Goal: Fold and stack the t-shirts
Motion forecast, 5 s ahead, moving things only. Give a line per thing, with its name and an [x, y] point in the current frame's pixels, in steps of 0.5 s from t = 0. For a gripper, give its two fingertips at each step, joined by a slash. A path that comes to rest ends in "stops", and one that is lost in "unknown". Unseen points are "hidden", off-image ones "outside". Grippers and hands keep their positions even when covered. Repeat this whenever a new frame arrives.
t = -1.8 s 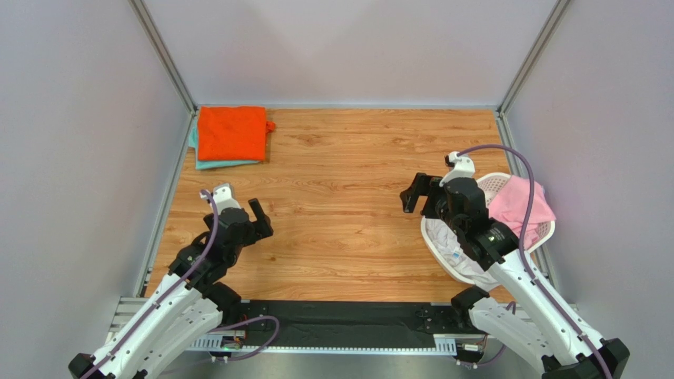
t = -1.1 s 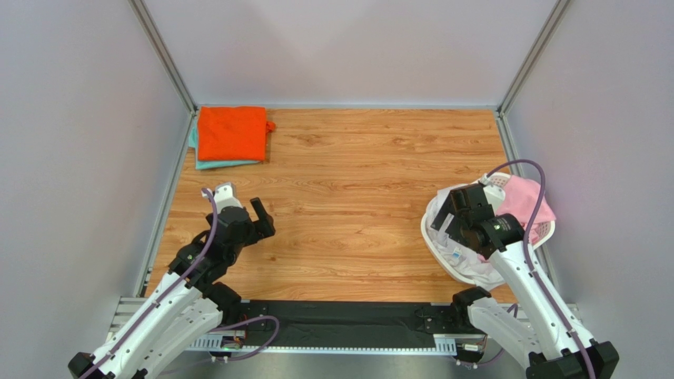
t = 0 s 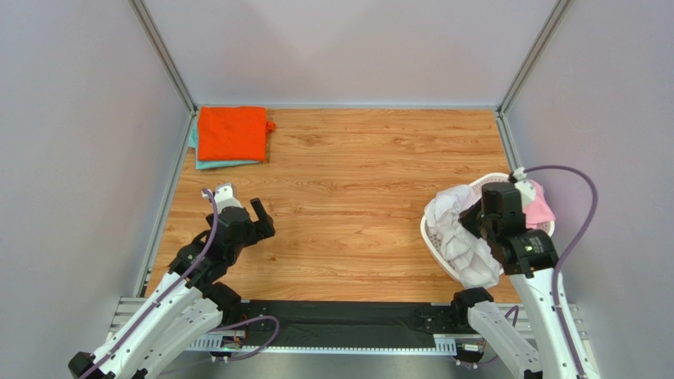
white t-shirt: [465, 234] [444, 165] [362, 145] [328, 175] [330, 192] [330, 192] [330, 192] [330, 192] [328, 192] [317, 201] [310, 222]
robot's left gripper: [242, 228]/[271, 219] [244, 229]/[272, 219] [244, 229]/[272, 219] [240, 232]/[268, 221] [231, 238]/[258, 222] [234, 215]/[256, 196] [251, 195]/[253, 193] [252, 194]/[252, 194] [242, 179]/[242, 179] [192, 154]/[192, 154] [162, 173]/[162, 173]
robot's right gripper: [465, 214]/[465, 214] [479, 105]/[479, 105] [355, 68]/[355, 68] [374, 148]/[381, 149] [379, 165]/[408, 167] [380, 211]/[409, 211] [381, 216]/[408, 213] [388, 219]/[409, 215] [403, 203]/[403, 203] [425, 160]/[425, 160] [434, 167]/[434, 167]

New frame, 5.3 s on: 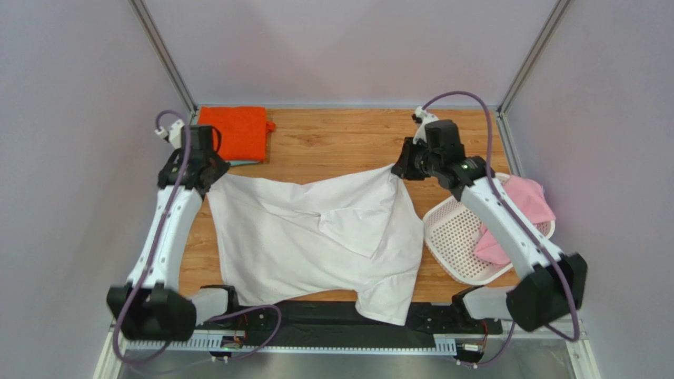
white t-shirt: [317, 239] [322, 248] [323, 245] [328, 230] [329, 212] stops
robot's left gripper: [214, 170]/[219, 166] [227, 202]/[251, 184] [246, 246]/[269, 229] [252, 215]/[275, 200] [252, 194]/[275, 181] [231, 245]/[254, 224] [232, 268]/[248, 251] [240, 258]/[244, 254] stops
robot's right gripper: [393, 169]/[395, 169] [370, 181]/[398, 180] [350, 235]/[376, 232] [350, 203]/[376, 207] [353, 191]/[377, 196] [362, 200]/[388, 202] [369, 210]/[395, 212] [374, 218]/[401, 220] [365, 256]/[393, 248] [383, 286]/[410, 278] [394, 284]/[398, 283]

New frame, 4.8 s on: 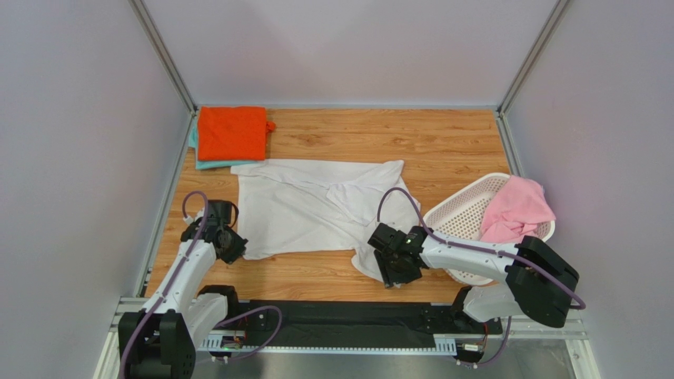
white t-shirt: [329, 212] [329, 211] [322, 187] [317, 180] [334, 212] [325, 223] [328, 231] [329, 233] [329, 241] [329, 245] [329, 247]
robot's left gripper: [241, 254]/[241, 254] [242, 253]/[242, 253] [227, 188]/[227, 188] [173, 147]/[173, 147] [135, 161]/[135, 161] [200, 138]/[200, 138] [251, 172]/[251, 172] [250, 176]/[250, 176] [241, 188]/[241, 188] [240, 201]/[240, 201] [225, 216]/[246, 202]
robot's right gripper: [388, 286]/[404, 281] [395, 272]/[395, 272] [400, 170]/[400, 170] [453, 113]/[453, 113] [507, 111]/[507, 111] [417, 87]/[417, 87] [380, 146]/[380, 146] [382, 154]/[382, 154] [398, 185]/[398, 185] [403, 214]/[403, 214] [387, 242]/[415, 241]

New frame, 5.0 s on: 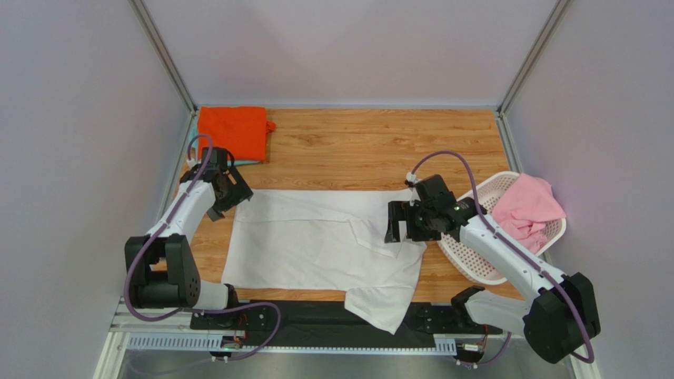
white t-shirt: [329, 247] [329, 247] [327, 242] [327, 228] [327, 225] stops
robot's left gripper: [224, 216]/[247, 200] [238, 210]/[261, 193] [247, 208]/[269, 193] [248, 194]/[270, 179] [235, 205]/[257, 187] [228, 278]/[246, 254] [230, 272]/[239, 260] [235, 260]/[235, 260] [236, 258]/[236, 258] [236, 258]/[236, 258] [238, 249]/[238, 249]
robot's right gripper: [386, 240]/[414, 239] [370, 217]/[397, 216] [367, 212]/[394, 212] [369, 195]/[396, 197] [375, 187]/[403, 189] [384, 199]/[411, 202] [384, 201]/[411, 203] [366, 239]/[392, 229] [371, 313]/[384, 298] [381, 299]/[382, 298] [380, 267]/[380, 267]

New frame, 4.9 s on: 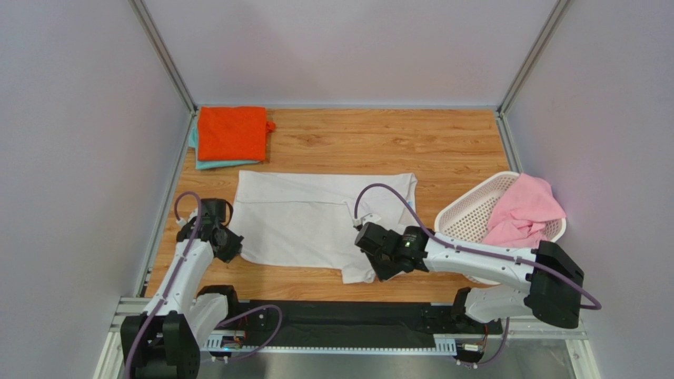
white t-shirt: [326, 222] [325, 215] [323, 209] [322, 205] [322, 205] [322, 205] [325, 201] [329, 202] [328, 211] [326, 217] [325, 219]
robot's left gripper: [238, 252]/[238, 252] [236, 234]/[236, 234] [237, 219]/[237, 219] [239, 204]/[239, 204] [231, 209]/[251, 190] [247, 189]/[269, 173] [261, 203]/[283, 188] [281, 227]/[303, 214] [303, 257]/[326, 244] [325, 266]/[348, 254] [326, 251]/[353, 241]
robot's right gripper: [381, 273]/[381, 273] [385, 230]/[385, 230] [386, 203]/[386, 203] [386, 189]/[386, 189] [374, 186]/[402, 179] [370, 212]/[399, 212] [368, 211]/[395, 218] [374, 180]/[399, 188] [355, 154]/[379, 162] [329, 141]/[349, 150] [330, 143]/[350, 150]

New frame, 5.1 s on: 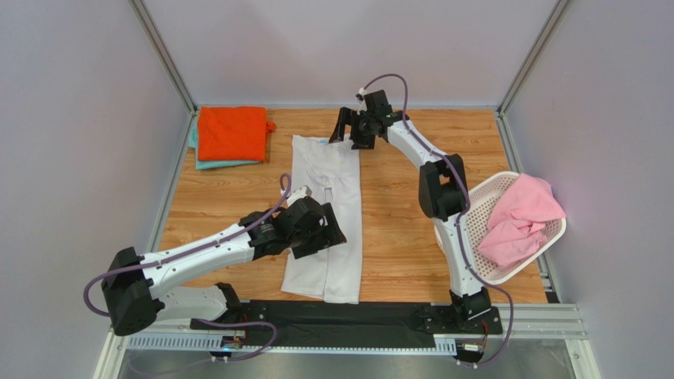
white t-shirt: [325, 219] [326, 219] [330, 211] [334, 199] stops
robot's left gripper: [318, 250]/[345, 239] [300, 269]/[328, 264] [307, 266]/[334, 259] [308, 250]/[335, 242] [303, 251]/[330, 244] [267, 254]/[296, 245] [267, 262]/[295, 256] [285, 267]/[305, 263] [295, 269]/[304, 267] [301, 266]/[301, 266] [299, 260]/[299, 260]
robot's right gripper: [331, 142]/[352, 147] [324, 173]/[349, 173] [327, 175]/[351, 178] [335, 155]/[358, 162] [333, 141]/[357, 145] [352, 177]/[382, 175] [351, 265]/[377, 253] [354, 278]/[380, 267] [352, 275]/[372, 267] [358, 271]/[361, 270] [359, 266]/[359, 266]

